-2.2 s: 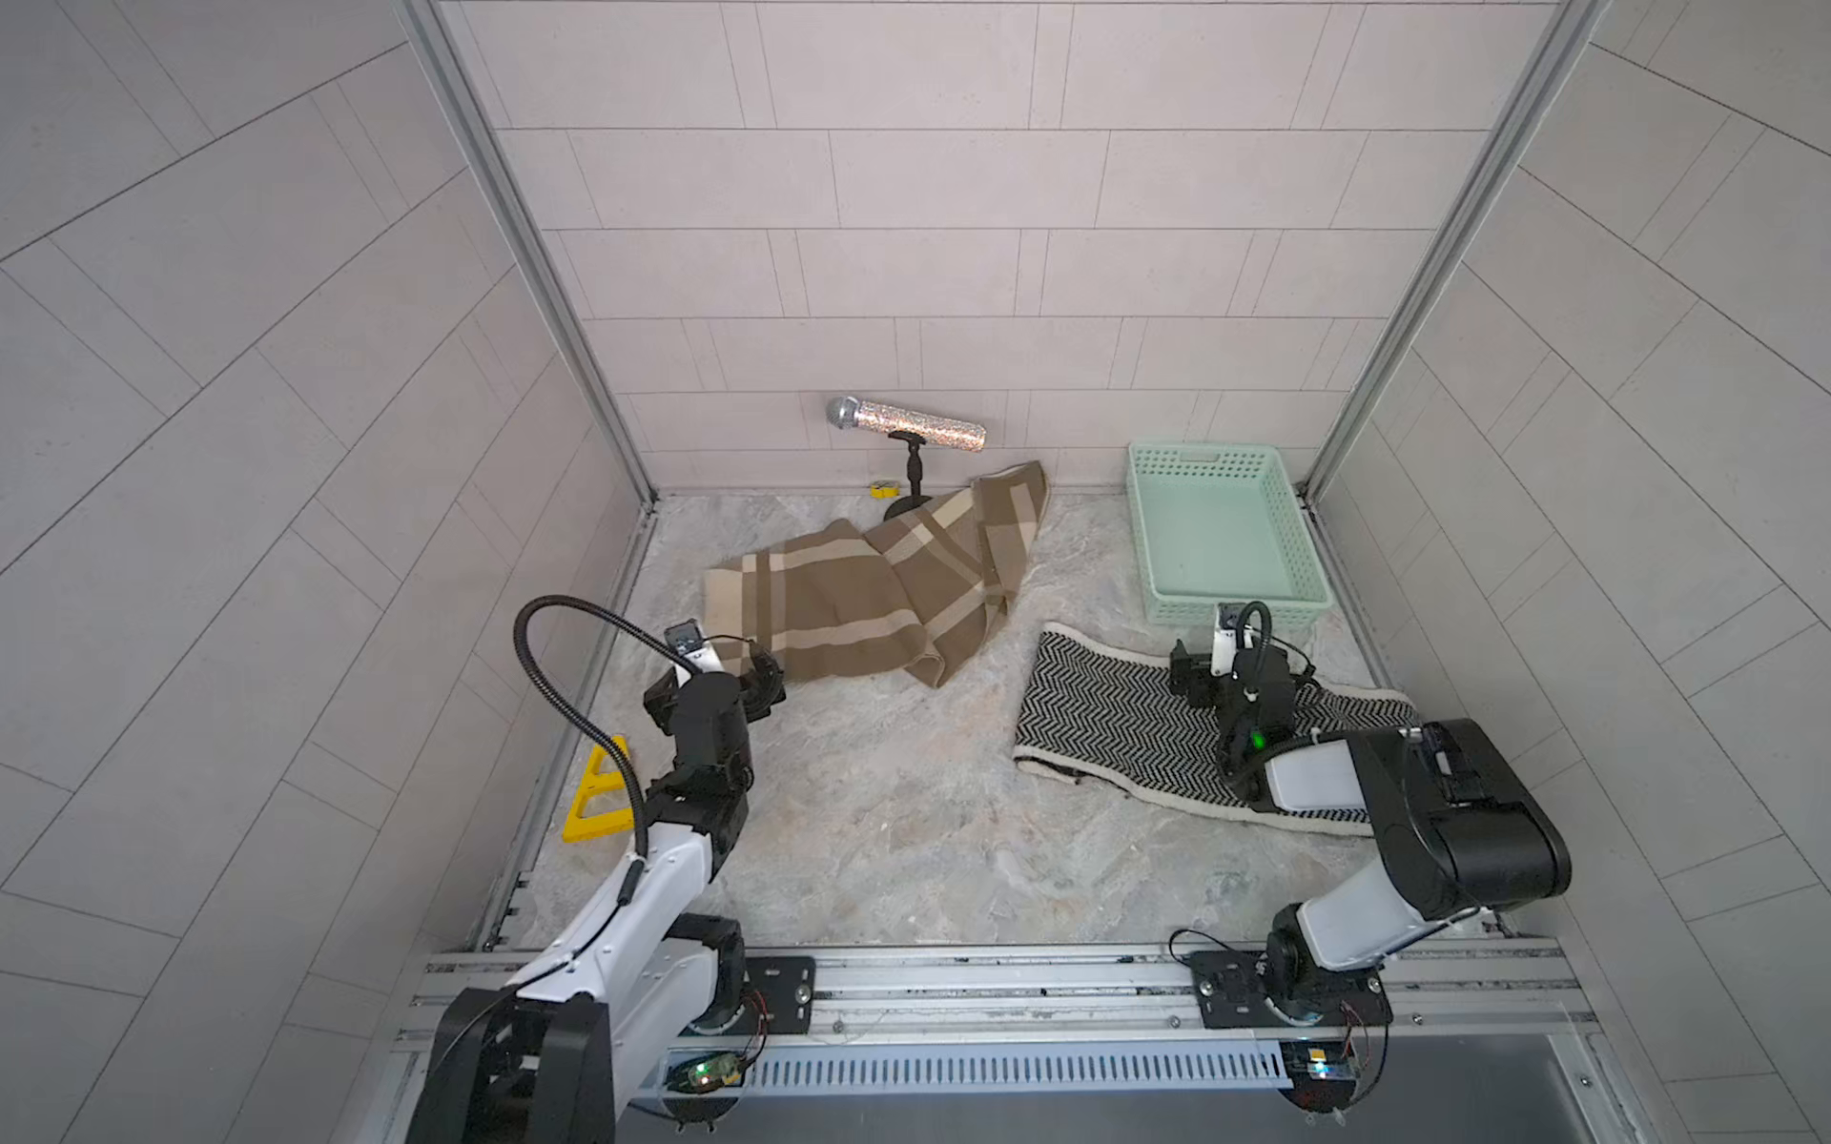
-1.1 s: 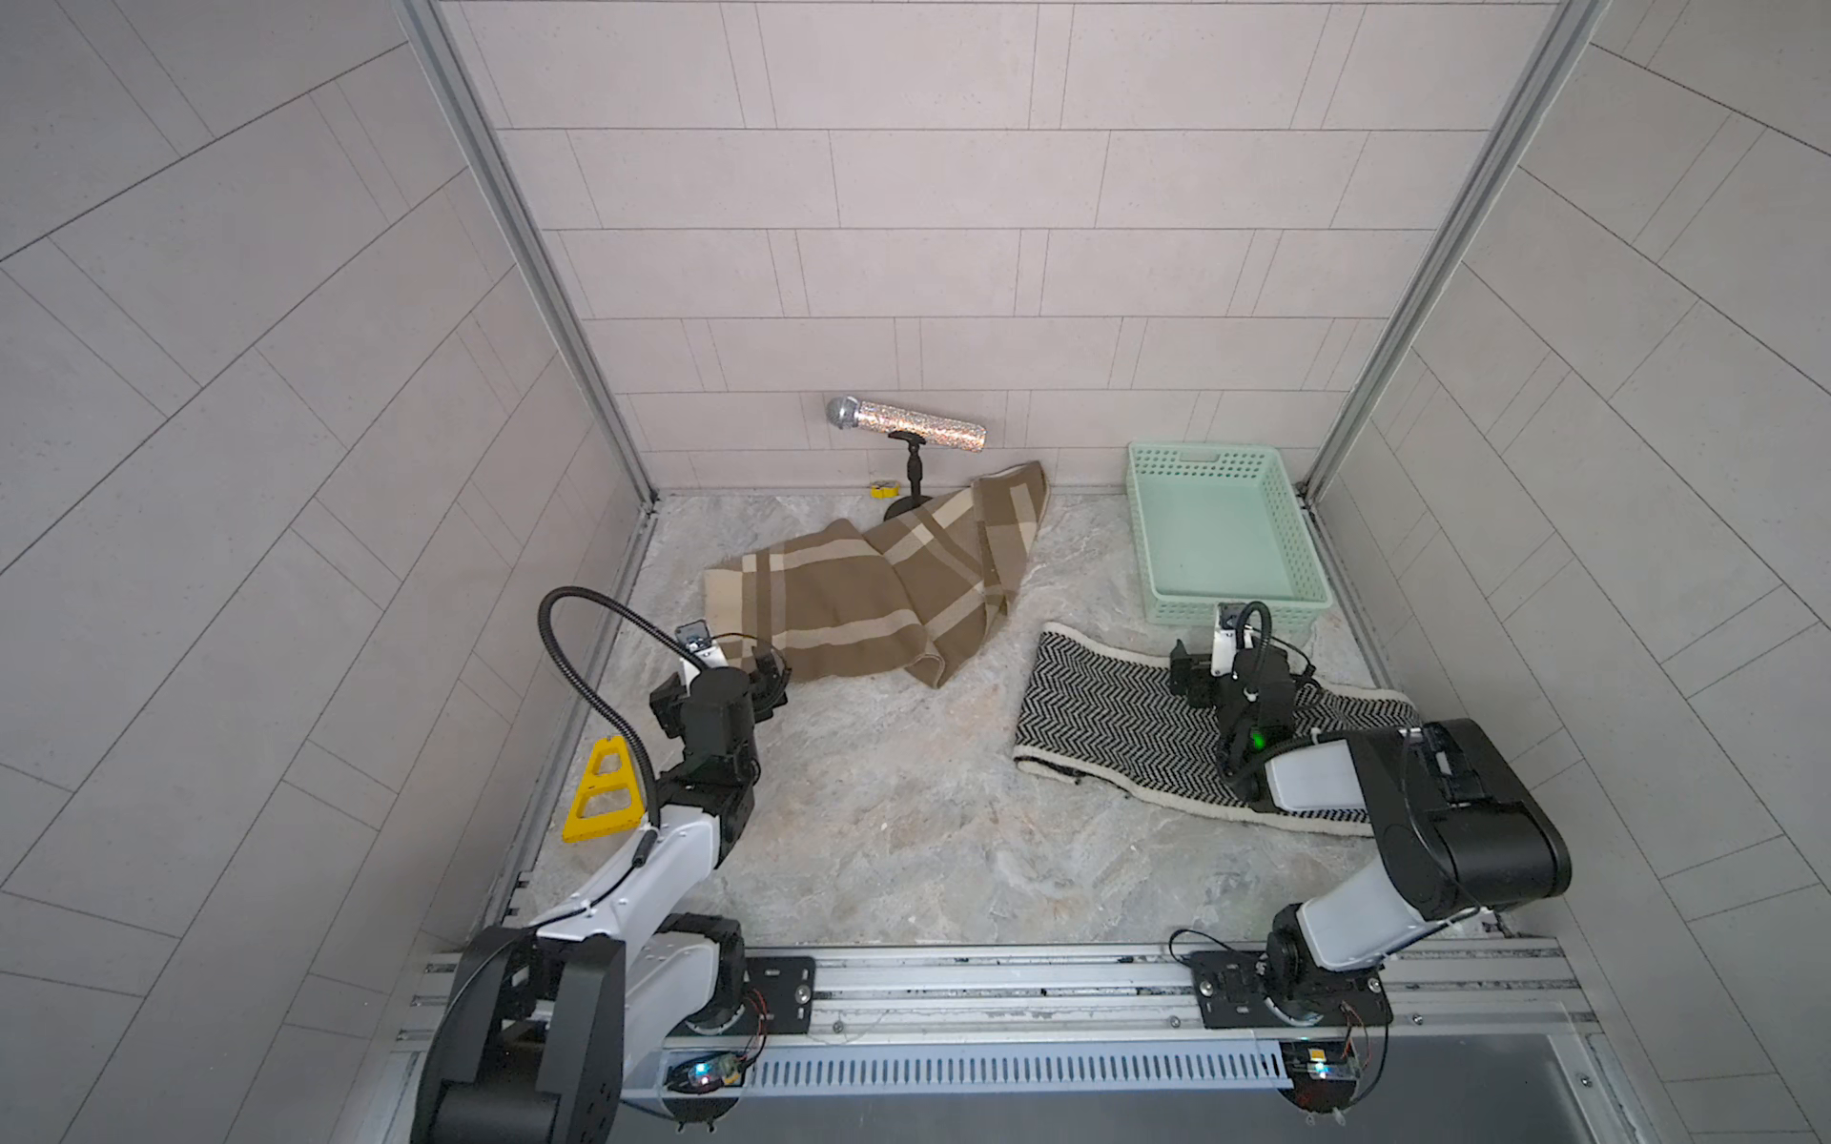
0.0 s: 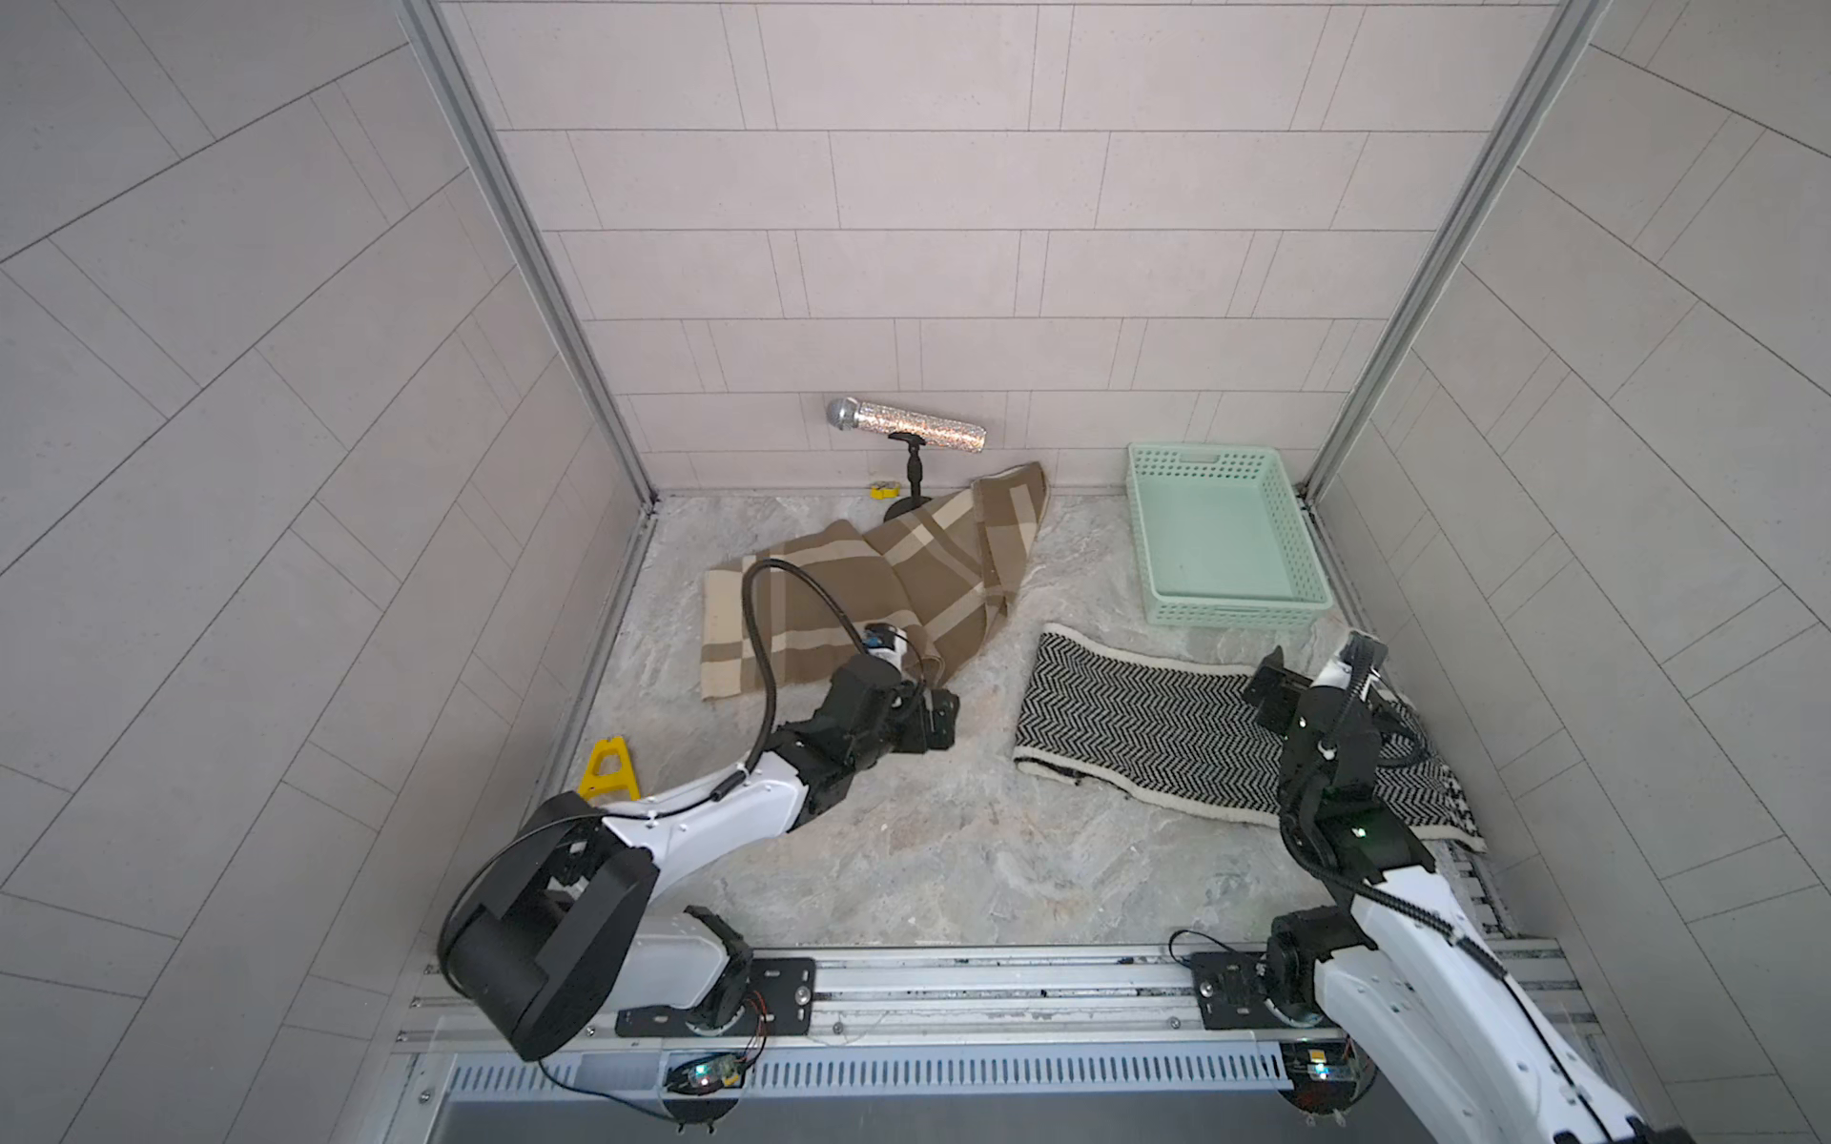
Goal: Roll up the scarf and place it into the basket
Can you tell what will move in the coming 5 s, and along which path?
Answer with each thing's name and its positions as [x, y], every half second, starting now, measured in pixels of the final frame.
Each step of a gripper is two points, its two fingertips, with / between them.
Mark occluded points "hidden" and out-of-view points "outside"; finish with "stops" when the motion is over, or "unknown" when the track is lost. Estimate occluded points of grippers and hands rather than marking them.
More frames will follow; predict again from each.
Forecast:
black and white patterned scarf: [1230, 732] [1230, 732] [1186, 732] [1124, 733] [1087, 734] [1067, 732] [1066, 731] [1115, 719] [1181, 706] [1183, 713] [1158, 723]
left gripper: [953, 704]/[947, 744] [1029, 746]/[1017, 785] [1006, 725]/[996, 756] [961, 736]/[951, 763] [921, 758]/[912, 789] [862, 736]/[854, 768] [845, 725]/[843, 757] [858, 718]/[866, 756] [922, 725]/[926, 758] [1002, 728]/[1002, 751] [1009, 733]/[1005, 758]
right gripper: [1264, 666]/[1350, 695] [1273, 678]/[1362, 708] [1230, 692]/[1279, 725] [1216, 703]/[1221, 740] [1258, 714]/[1259, 748] [1260, 729]/[1259, 757] [1257, 720]/[1251, 747] [1303, 665]/[1298, 691] [1342, 617]/[1336, 643] [1335, 633]/[1329, 658] [1329, 656]/[1325, 680]

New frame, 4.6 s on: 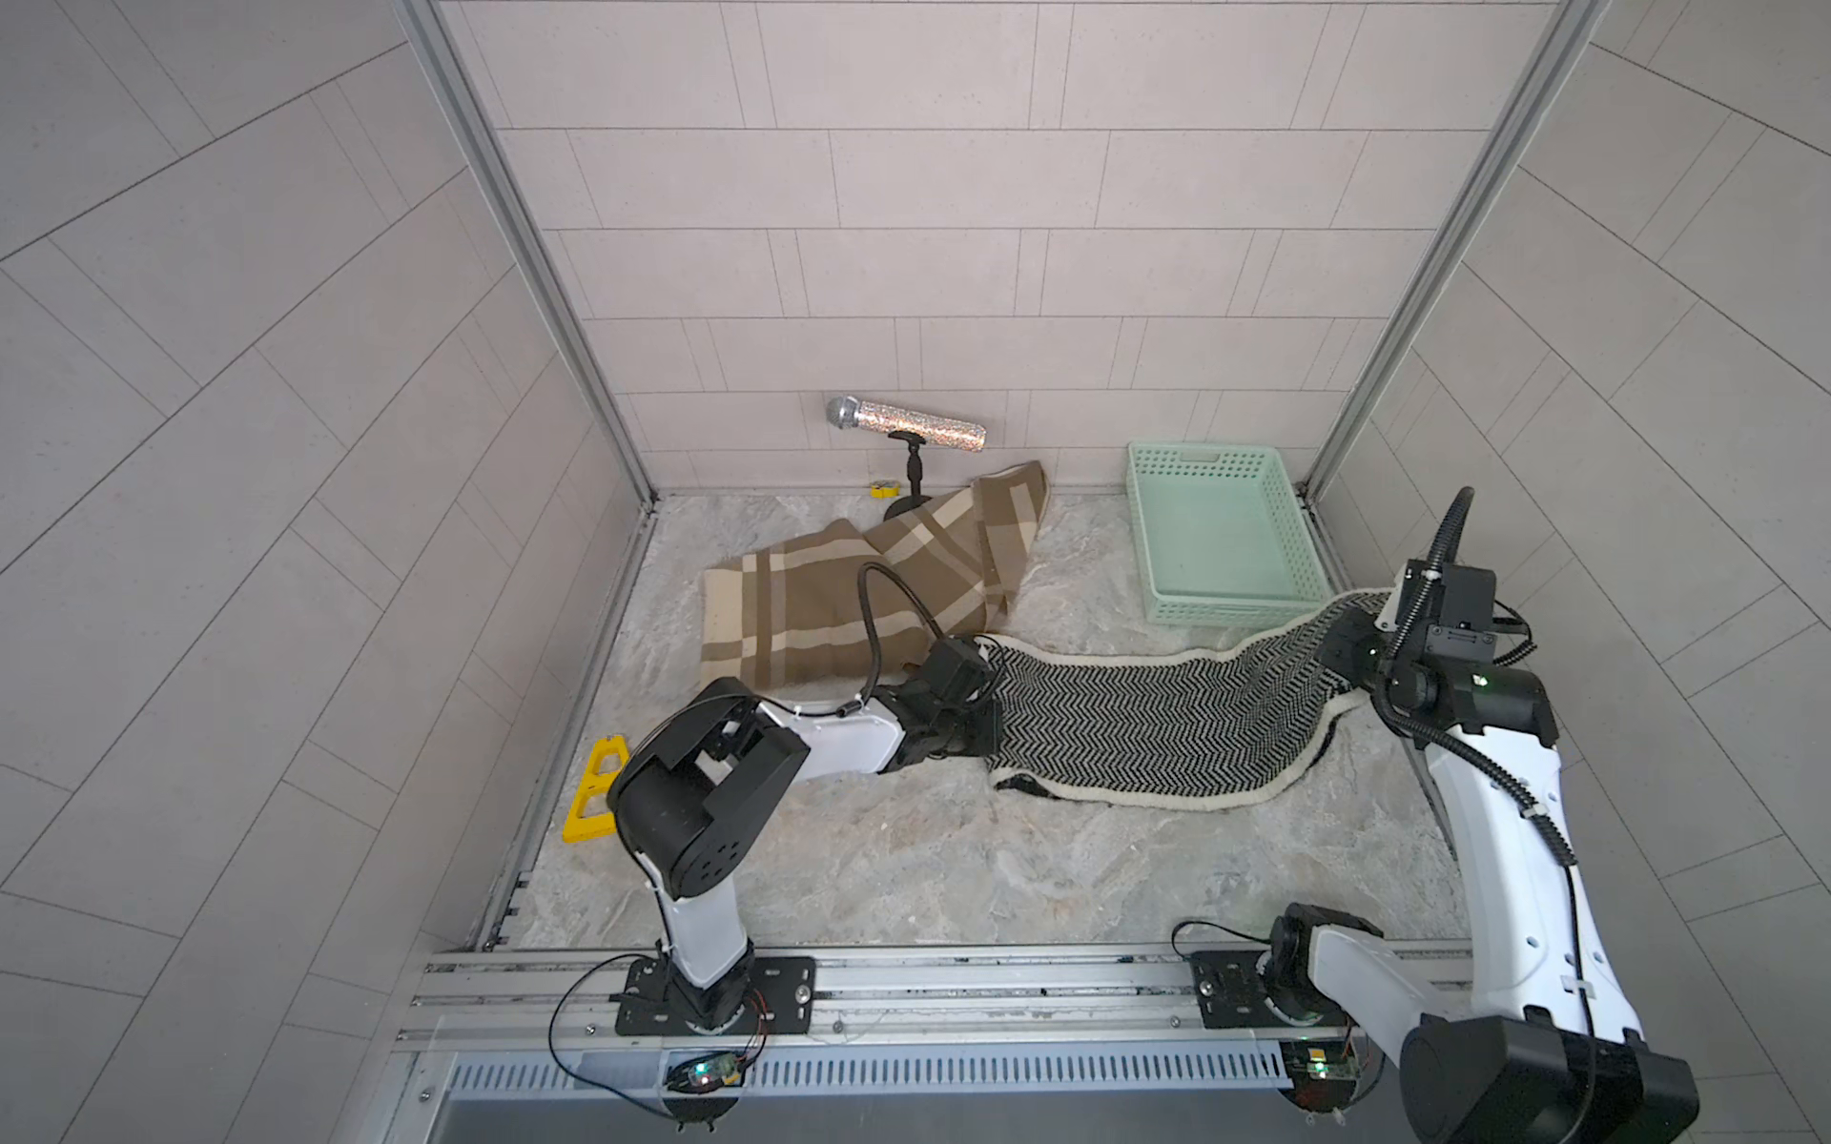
black and white patterned scarf: [1182, 715] [1152, 725] [1132, 733] [1127, 735] [1075, 738] [1027, 740] [1005, 740] stops
left gripper: [998, 726]/[998, 749] [1012, 735]/[1007, 760] [997, 741]/[988, 766] [941, 741]/[933, 764] [906, 730]/[899, 757] [871, 716]/[870, 749] [849, 700]/[857, 733] [842, 695]/[851, 726] [862, 707]/[866, 737] [897, 728]/[893, 754] [889, 752]/[884, 778]
right gripper: [1333, 638]/[1327, 664] [1328, 660]/[1324, 684] [1325, 677]/[1323, 700] [1319, 681]/[1316, 704] [1184, 671]/[1187, 699] [1057, 664]/[1066, 695] [972, 670]/[984, 702] [905, 699]/[917, 729] [961, 708]/[969, 738] [1095, 697]/[1096, 728] [1110, 713]/[1110, 741]

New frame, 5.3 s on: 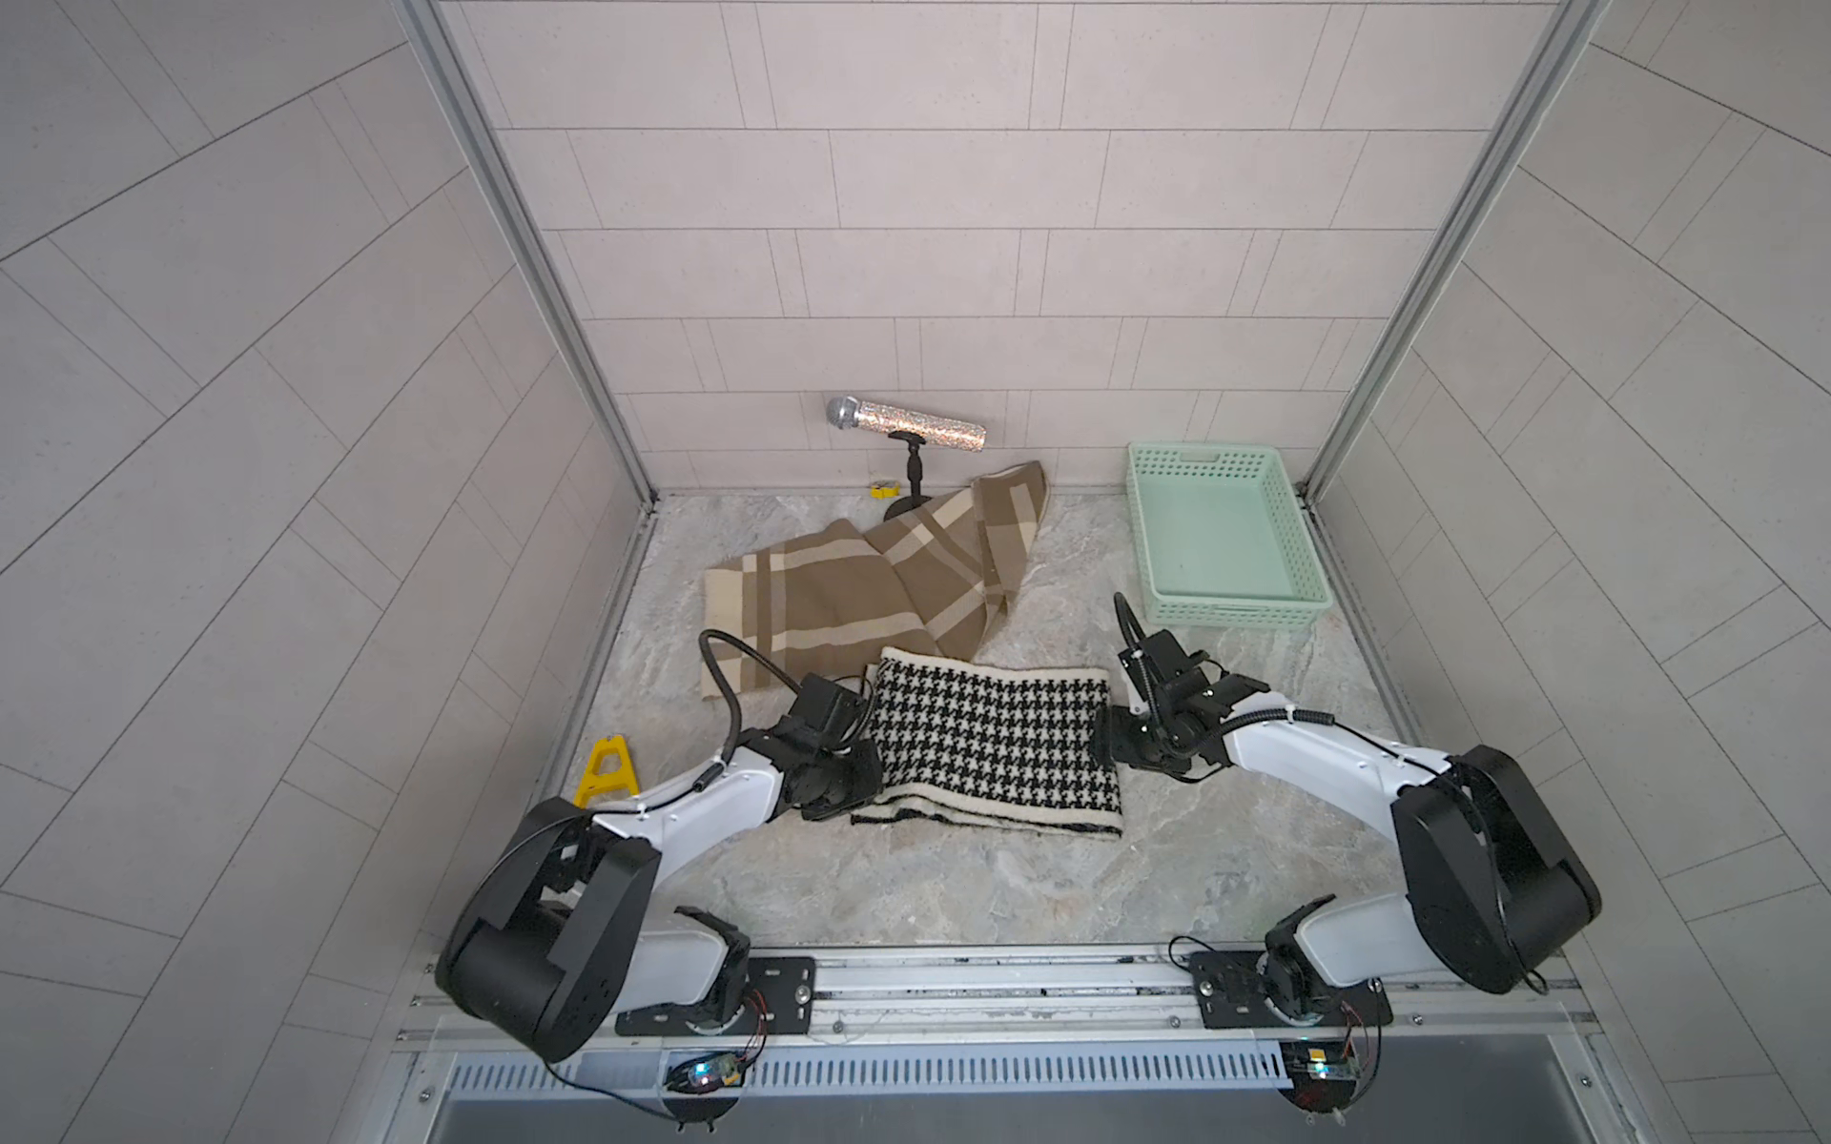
black and white patterned scarf: [990, 744] [993, 745] [1023, 754] [1041, 764] [1041, 764] [1040, 762] [1032, 757] [1043, 753] [1070, 741] [1065, 720] [1070, 724]
left gripper: [878, 766]/[873, 792] [876, 757]/[873, 782] [921, 720]/[915, 745] [952, 725]/[946, 750] [946, 721]/[941, 747] [944, 733]/[938, 760] [937, 728]/[932, 756] [949, 710]/[943, 734] [1013, 641]/[1004, 661] [1011, 623]/[1001, 645] [978, 684]/[972, 706]
right gripper: [1102, 726]/[1102, 752] [1109, 736]/[1109, 761] [1134, 741]/[1135, 766] [1152, 753]/[1155, 778] [1163, 756]/[1163, 782] [1155, 762]/[1158, 788] [1100, 766]/[1115, 792] [1095, 781]/[1111, 807] [1099, 804]/[1112, 833] [1085, 746]/[1091, 778] [1134, 717]/[1137, 749]

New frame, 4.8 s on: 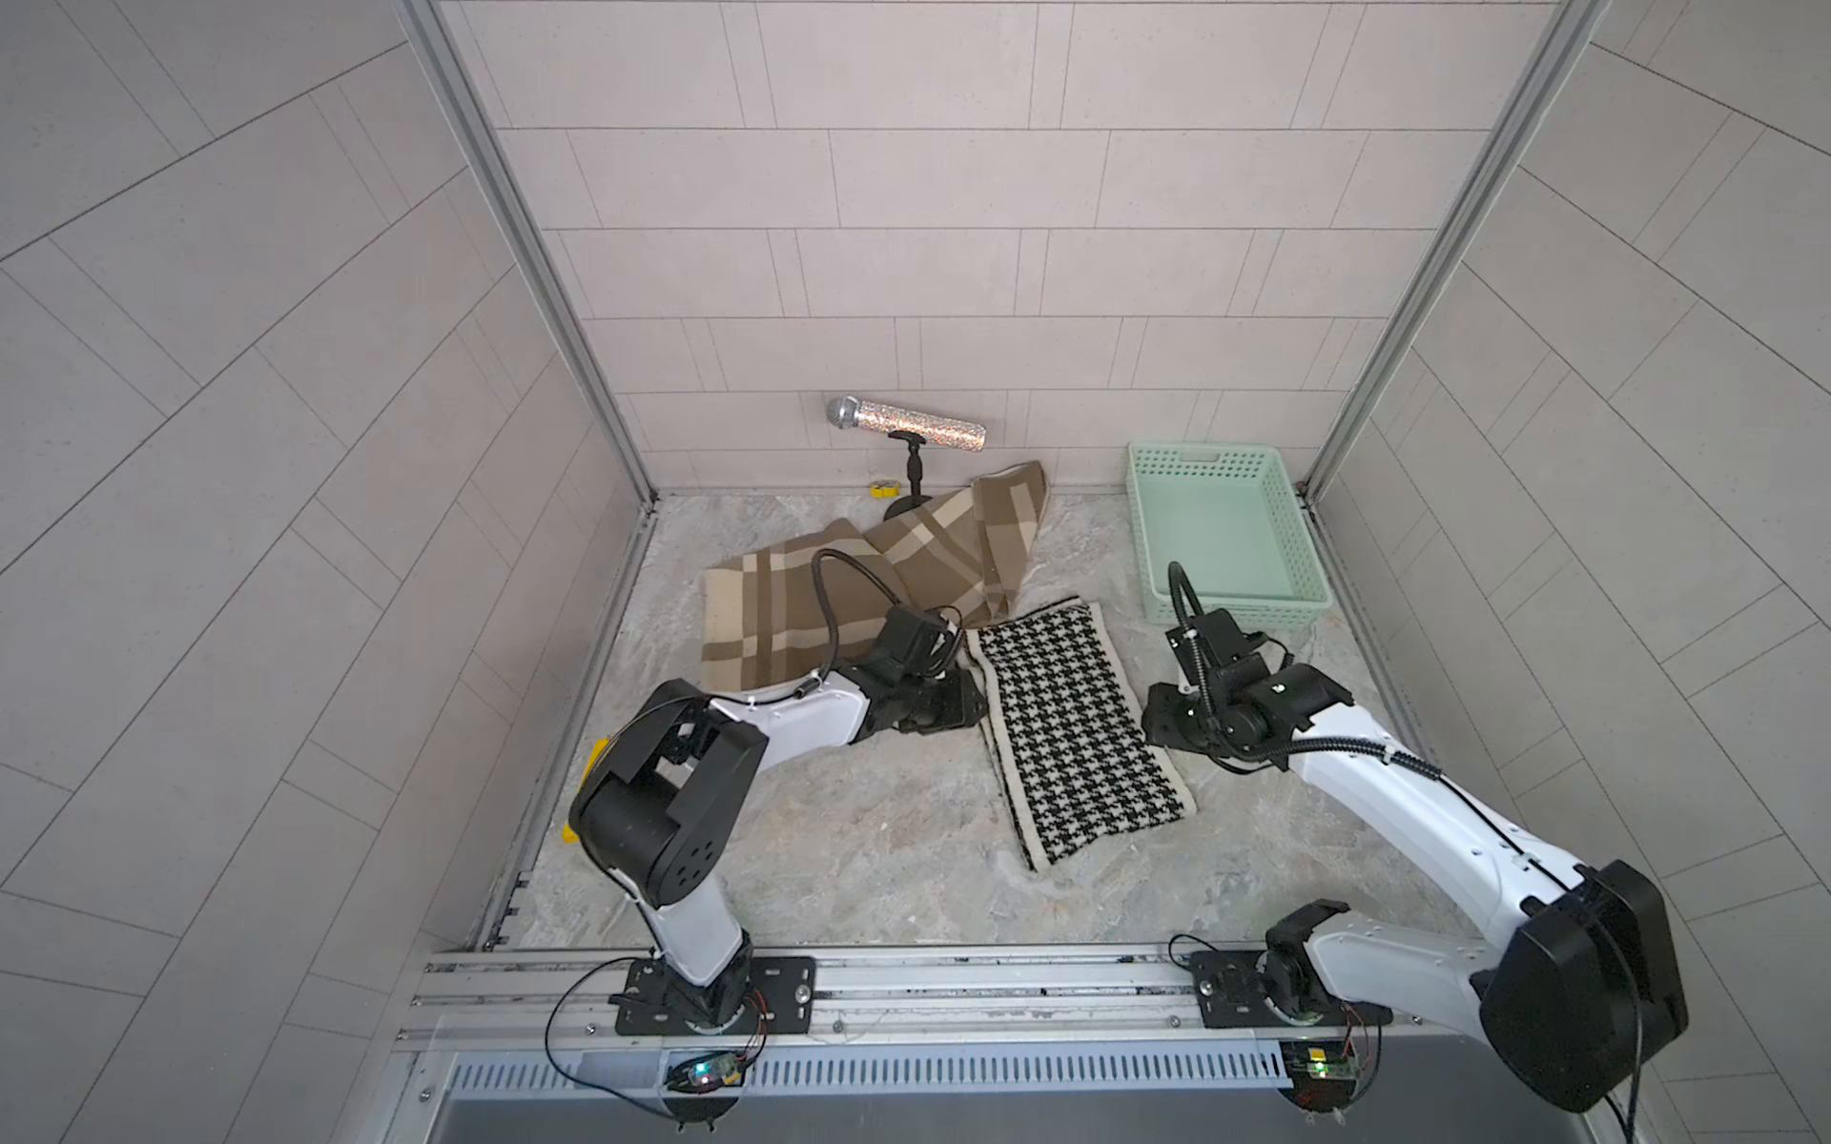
black and white patterned scarf: [1073, 729] [1063, 715] [1053, 700] [1050, 695] [1048, 695] [1045, 697] [1023, 723] [1030, 721] [1033, 721] [1044, 706] [1046, 702]
left gripper: [984, 701]/[978, 721] [966, 652]/[959, 675] [947, 603]/[939, 630] [881, 609]/[884, 643] [840, 631]/[852, 669] [808, 655]/[828, 694] [845, 728]/[849, 765] [933, 778]/[915, 812] [950, 741]/[941, 772] [967, 721]/[961, 752] [969, 717]/[961, 748]
right gripper: [1150, 706]/[1150, 738] [1103, 740]/[1110, 772] [1057, 773]/[1069, 807] [1016, 801]/[1039, 835] [966, 791]/[989, 819] [927, 785]/[950, 808] [971, 795]/[995, 823] [1004, 766]/[1021, 792] [1007, 761]/[1024, 786] [1016, 749]/[1030, 778] [1001, 796]/[1026, 829]

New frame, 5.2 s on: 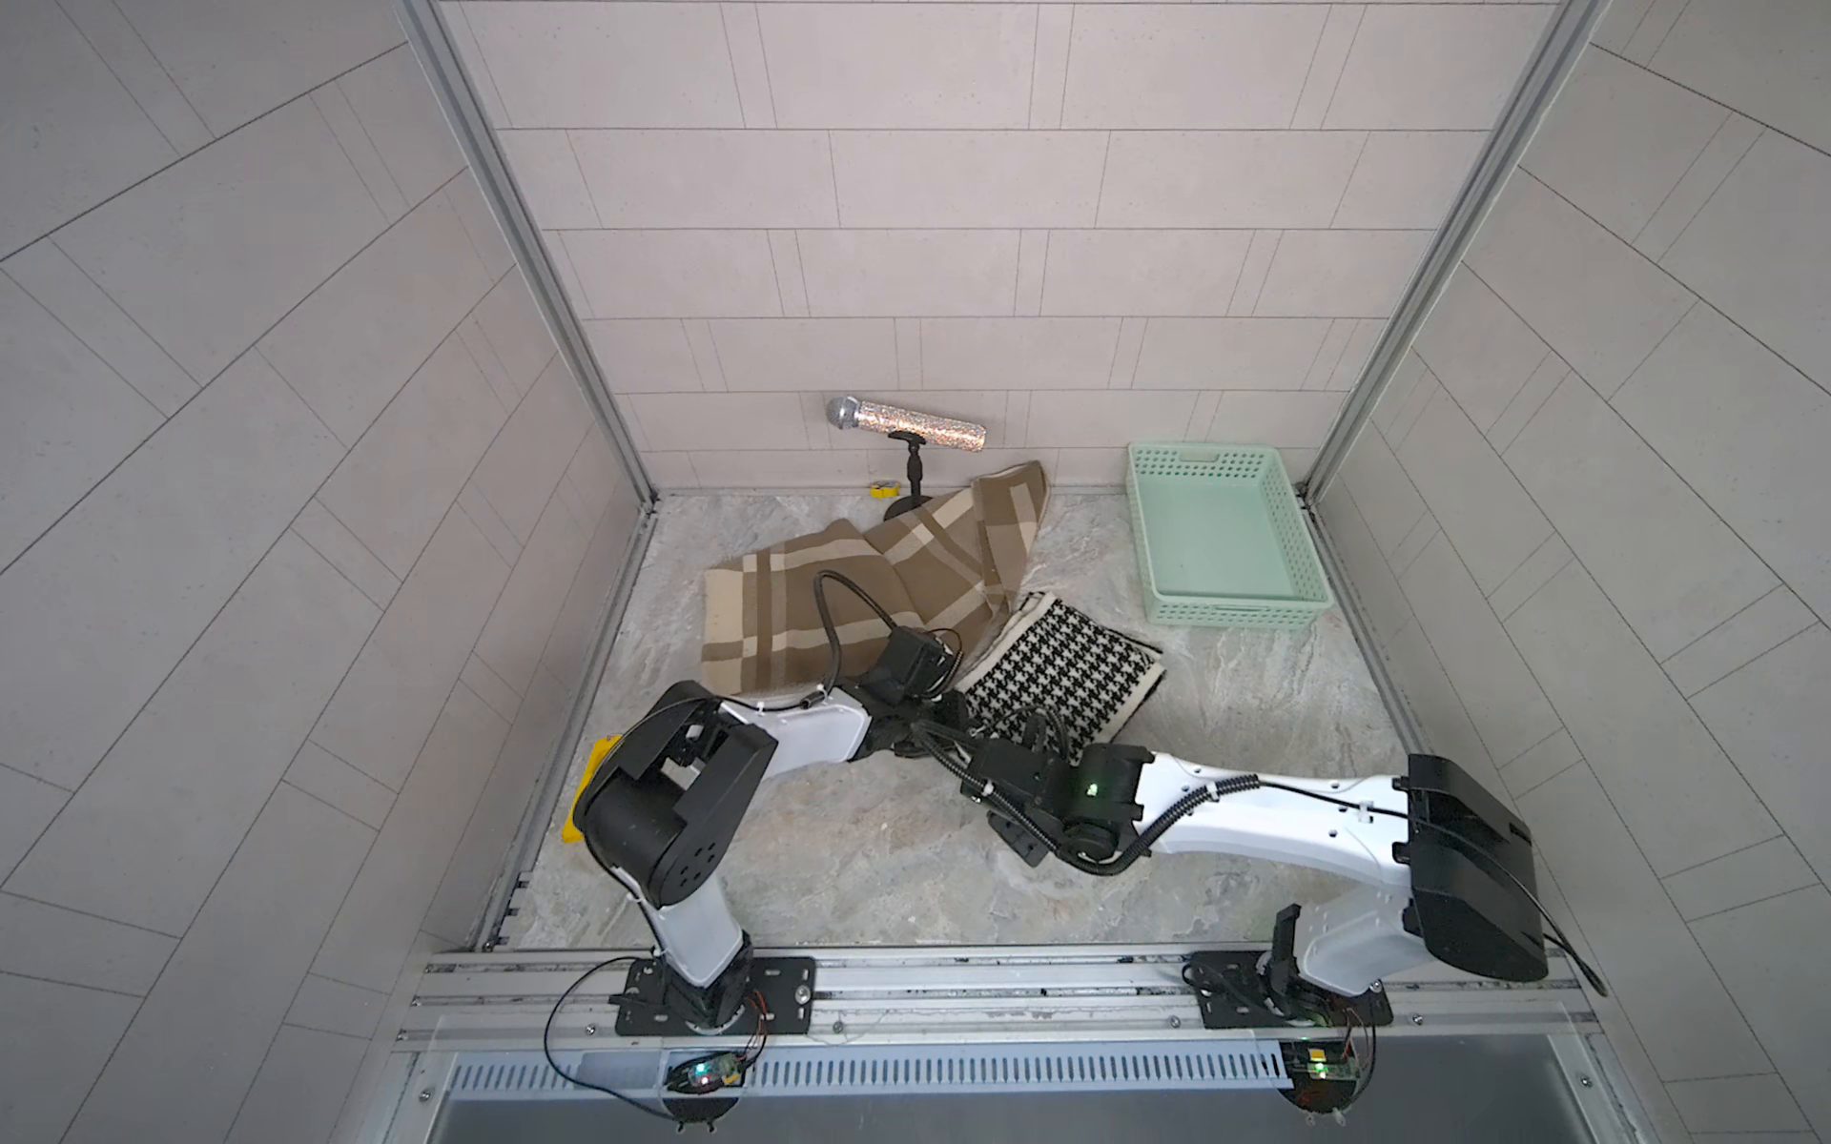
black and white patterned scarf: [1047, 701] [1048, 702] [1049, 706] [1033, 738] [1040, 738] [1040, 740] [986, 752] [973, 761] [973, 761] [979, 750] [996, 734]
left gripper: [970, 715]/[961, 746] [964, 709]/[955, 743] [956, 710]/[945, 741] [925, 717]/[916, 743] [933, 731]/[921, 757] [932, 722]/[919, 748] [893, 730]/[875, 755] [885, 740]/[862, 763] [885, 736]/[863, 759] [883, 714]/[870, 740] [868, 695]/[862, 726]
right gripper: [996, 815]/[1024, 849] [990, 813]/[1020, 847] [989, 810]/[1015, 841] [985, 814]/[1008, 842] [990, 812]/[1010, 837] [989, 811]/[1011, 839] [969, 825]/[1001, 851] [902, 849]/[945, 844] [892, 841]/[934, 838] [901, 849]/[935, 864] [953, 813]/[977, 840]

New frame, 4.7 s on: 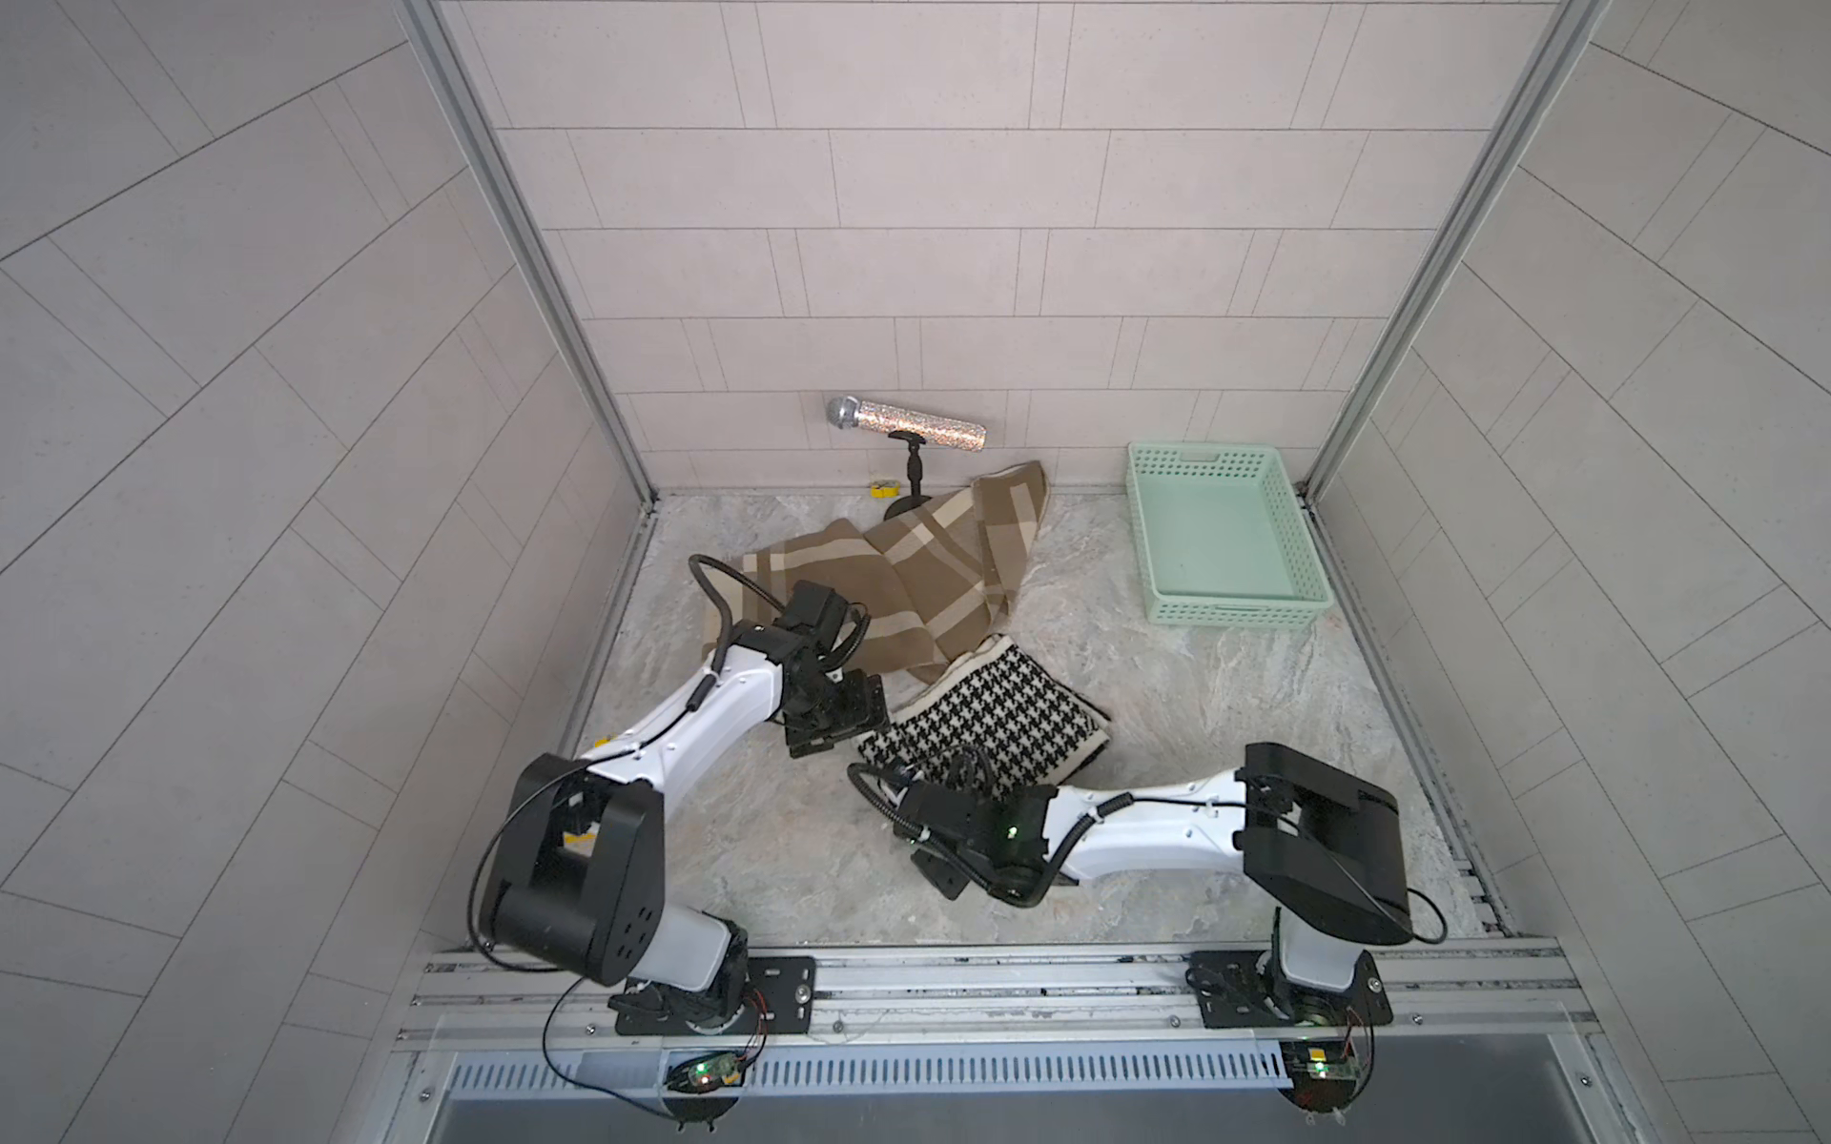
black and white patterned scarf: [984, 741] [1002, 728] [1014, 714] [1025, 704] [1033, 698] [1038, 695] [1039, 693] [1035, 699] [1037, 705] [1050, 704] [1062, 703]
left gripper: [884, 698]/[878, 726] [876, 696]/[870, 727] [921, 700]/[913, 729] [952, 696]/[944, 722] [973, 689]/[967, 712] [975, 689]/[969, 712] [984, 686]/[973, 710] [955, 671]/[942, 700] [937, 686]/[928, 713] [974, 706]/[967, 729] [999, 683]/[990, 706]
right gripper: [915, 855]/[944, 887] [966, 795]/[988, 820] [984, 761]/[1000, 784] [1010, 734]/[1022, 758] [1043, 718]/[1051, 745] [990, 753]/[1024, 759] [964, 765]/[999, 771] [984, 779]/[1011, 799] [1035, 777]/[1051, 808] [1055, 760]/[1067, 786] [1061, 752]/[1075, 778]

